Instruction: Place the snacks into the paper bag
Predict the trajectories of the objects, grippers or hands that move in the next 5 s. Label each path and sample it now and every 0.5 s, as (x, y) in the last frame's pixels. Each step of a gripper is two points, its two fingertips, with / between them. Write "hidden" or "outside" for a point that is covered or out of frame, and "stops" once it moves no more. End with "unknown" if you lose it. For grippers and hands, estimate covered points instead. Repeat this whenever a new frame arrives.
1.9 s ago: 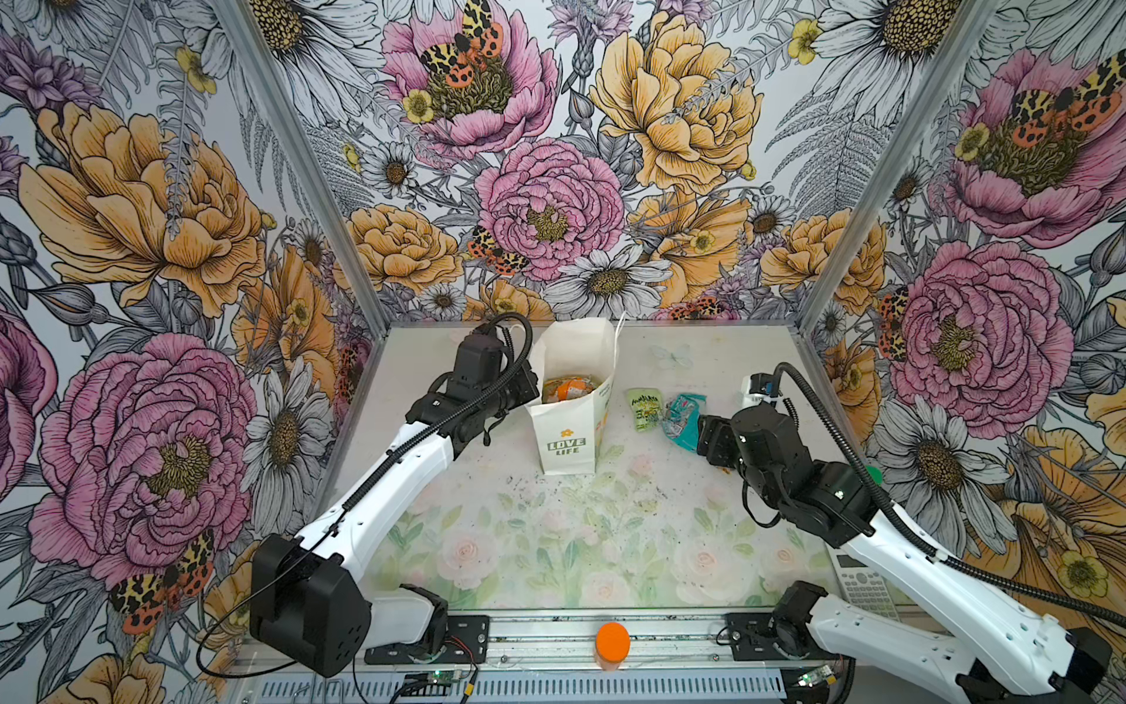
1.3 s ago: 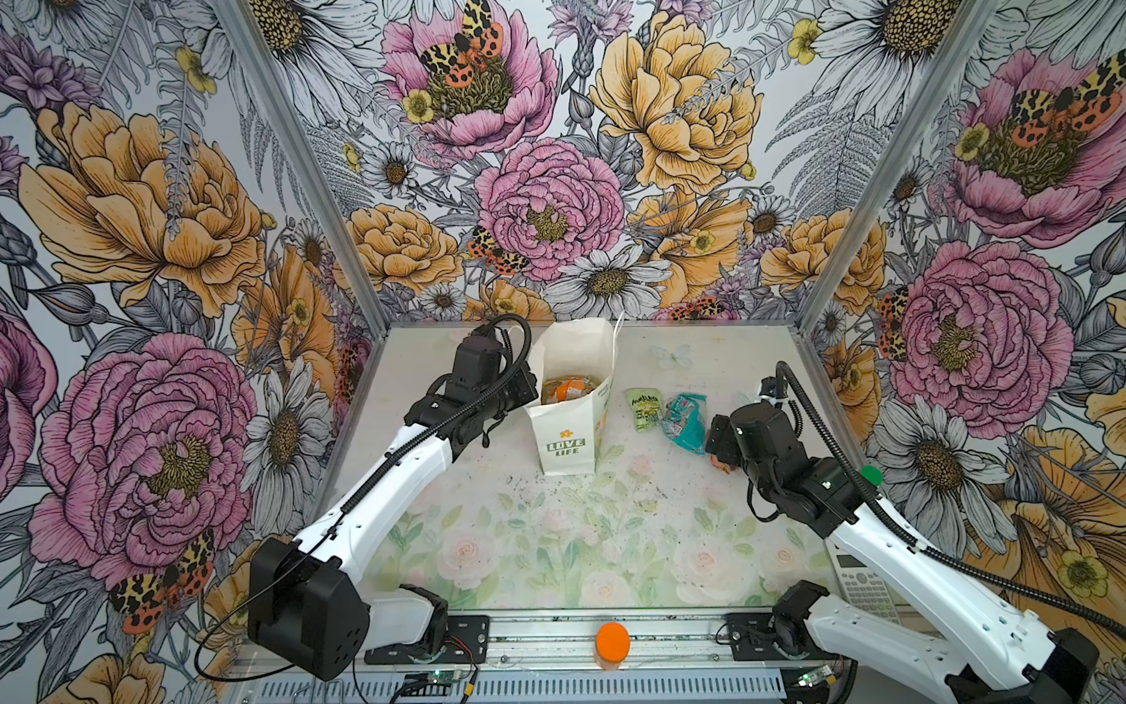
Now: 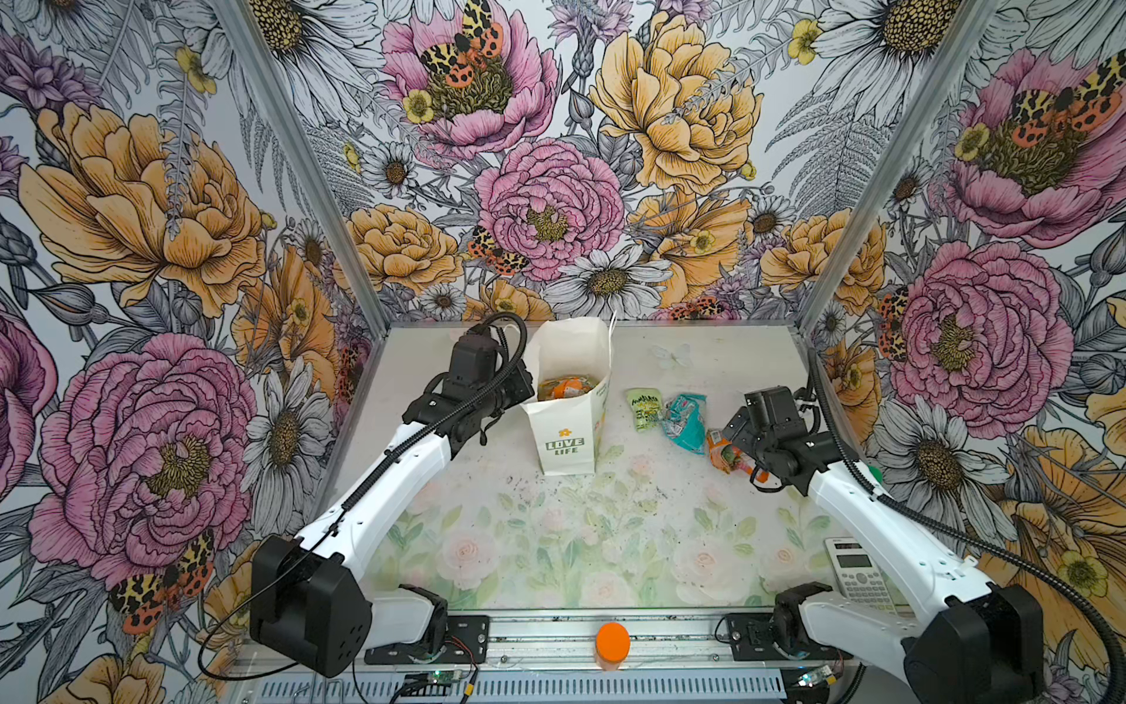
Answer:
orange snack packet: (735, 452) (735, 452) (735, 452) (734, 451) (732, 449) (732, 448) (734, 448) (735, 448) (733, 435) (720, 391) (686, 332)
robot's right gripper: (736, 425)/(778, 456) (738, 429)/(771, 466) (735, 439)/(767, 477) (731, 443)/(761, 481) (726, 441)/(755, 477) (725, 438)/(750, 468) (734, 445)/(748, 459) (738, 451)/(748, 460) (737, 438)/(747, 445) (746, 374)/(756, 379) (719, 307)/(729, 309)

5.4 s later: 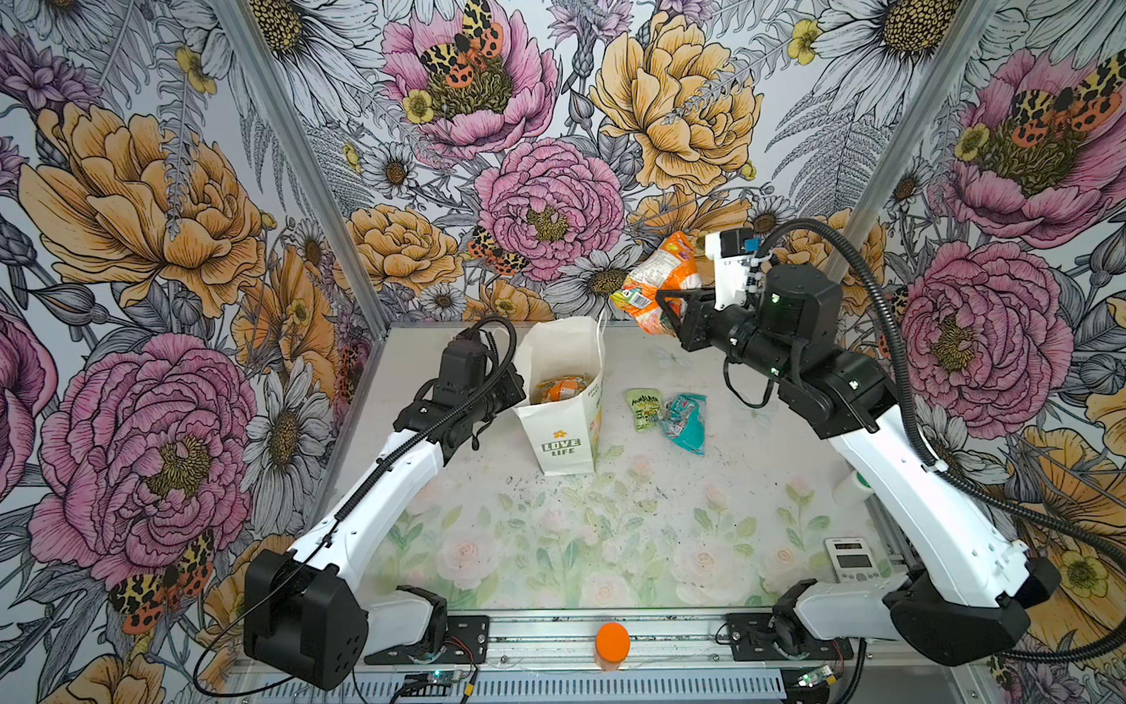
orange snack packet: (660, 285) (591, 306) (558, 337) (552, 356) (552, 364) (552, 371) (552, 377) (553, 383) (558, 392) stops
robot's right gripper: (657, 294)/(668, 293) (587, 314)/(598, 309) (557, 342)/(567, 335) (560, 352)/(569, 345) (561, 358)/(570, 351) (564, 367)/(573, 359) (557, 383)/(565, 375) (557, 381)/(569, 371) (556, 380)/(574, 364) (556, 379)/(575, 363) (571, 357)/(597, 340)

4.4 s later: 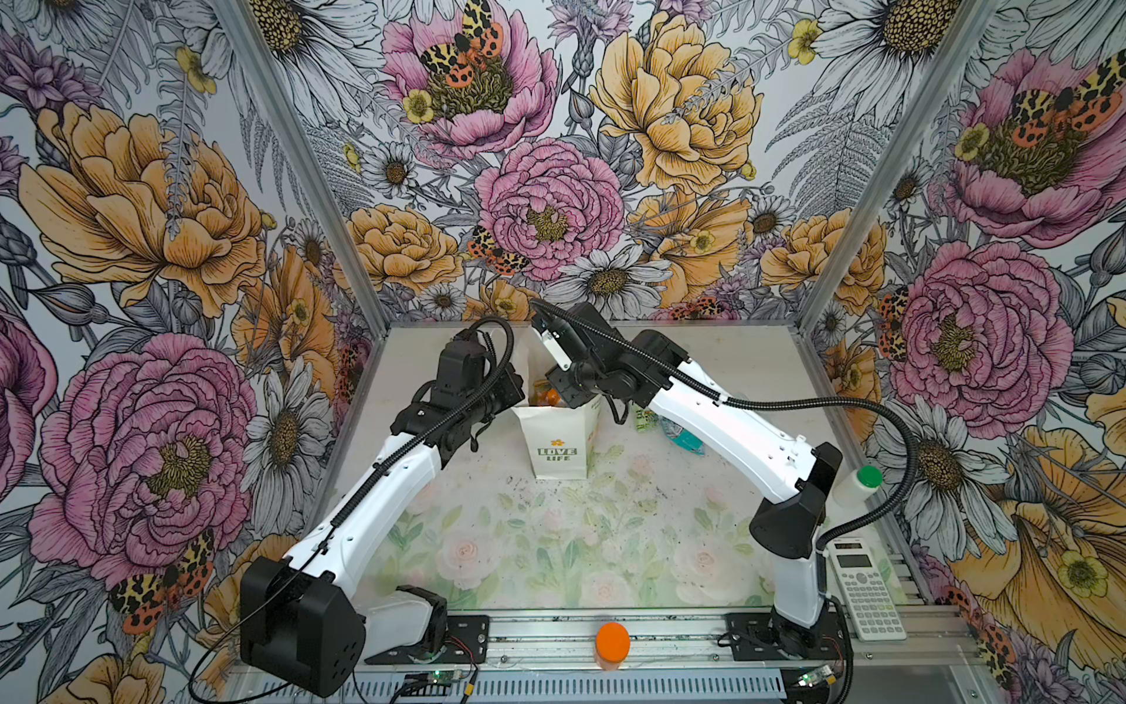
robot's right gripper: (556, 379)/(575, 363) (566, 362)/(590, 345) (603, 357)/(637, 337) (651, 368)/(709, 344) (721, 368)/(778, 375) (710, 393)/(757, 410) (682, 403)/(723, 417) (669, 413)/(706, 425) (667, 417)/(701, 429) (669, 418)/(698, 427) (678, 420)/(687, 423)

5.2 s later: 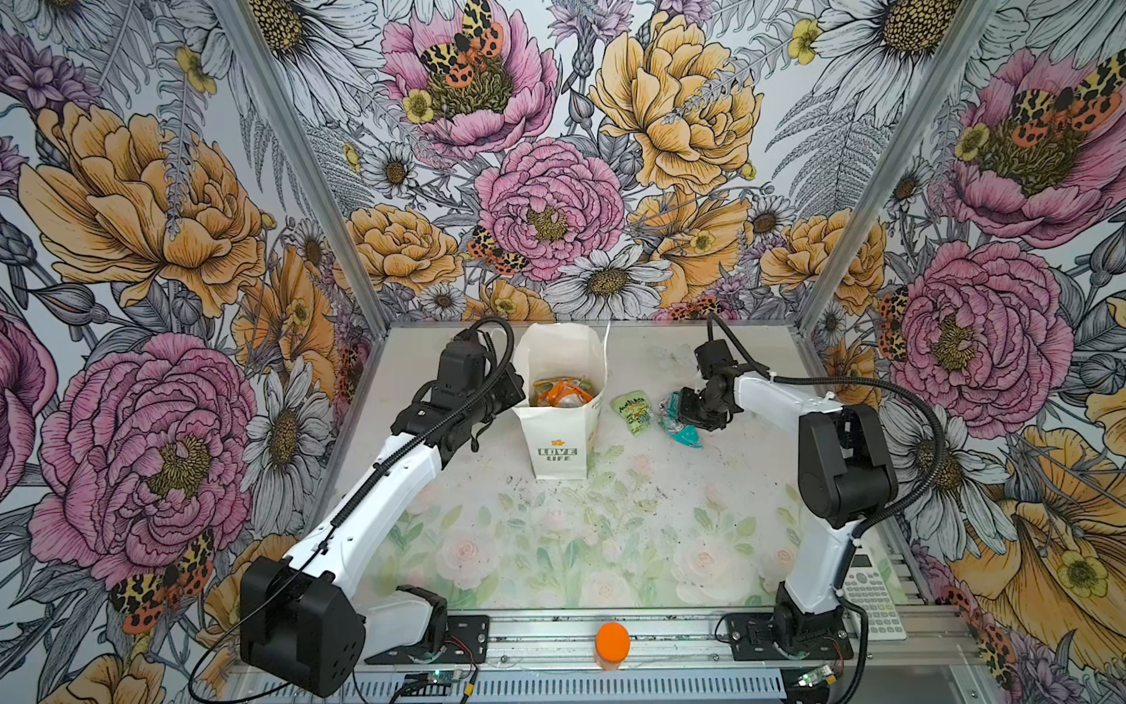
teal snack packet: (681, 419) (686, 398) (690, 371) (672, 362) (628, 344) (569, 332) (561, 334) (568, 346) (567, 367) (556, 371) (556, 368)
robot's right gripper: (679, 420)/(687, 422) (684, 400)/(691, 402) (689, 377)/(695, 377) (676, 371)/(683, 370) (626, 349)/(632, 345) (570, 338)/(577, 335) (566, 339)/(573, 338) (569, 352)/(577, 351) stops

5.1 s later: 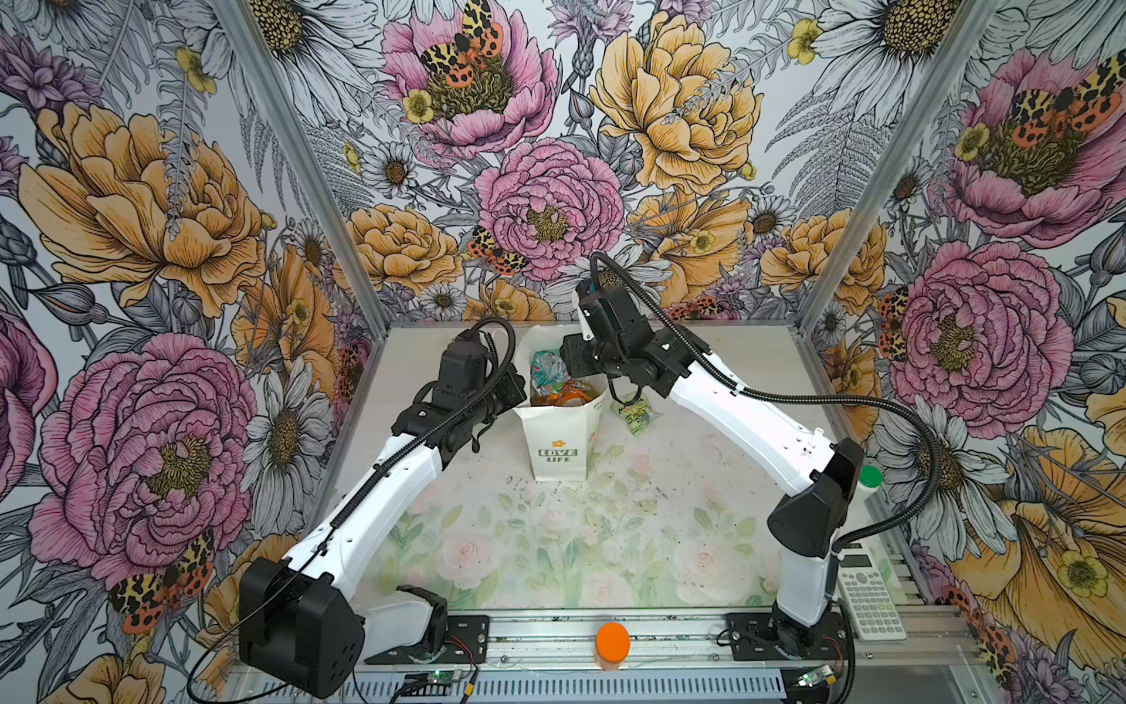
robot's right gripper: (561, 352)/(583, 348) (572, 338)/(595, 333) (589, 345)/(616, 336) (614, 354)/(646, 344) (640, 370)/(677, 359) (665, 383)/(705, 374) (654, 395)/(696, 385) (644, 403)/(687, 395) (626, 410)/(665, 400) (623, 417)/(660, 406) (622, 422)/(656, 411)

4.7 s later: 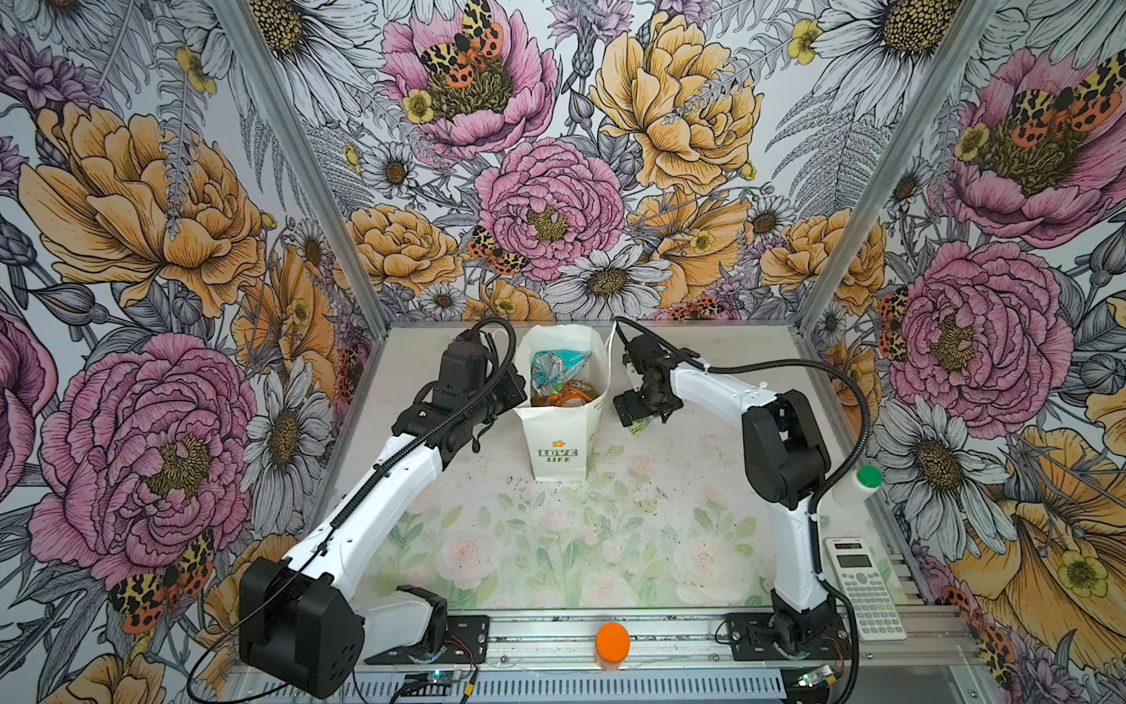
green snack packet: (633, 412) (633, 412) (633, 412) (637, 412) (640, 412) (641, 414) (644, 414) (646, 401) (650, 375) (668, 343) (654, 322)
robot's right gripper: (622, 419)/(658, 407) (620, 420)/(655, 409) (621, 421)/(654, 410) (626, 418)/(648, 412) (629, 417)/(645, 413) (630, 420)/(645, 416) (632, 421)/(647, 418) (635, 407)/(651, 404) (643, 378)/(660, 376) (658, 346)/(675, 346) (650, 323)/(667, 321)

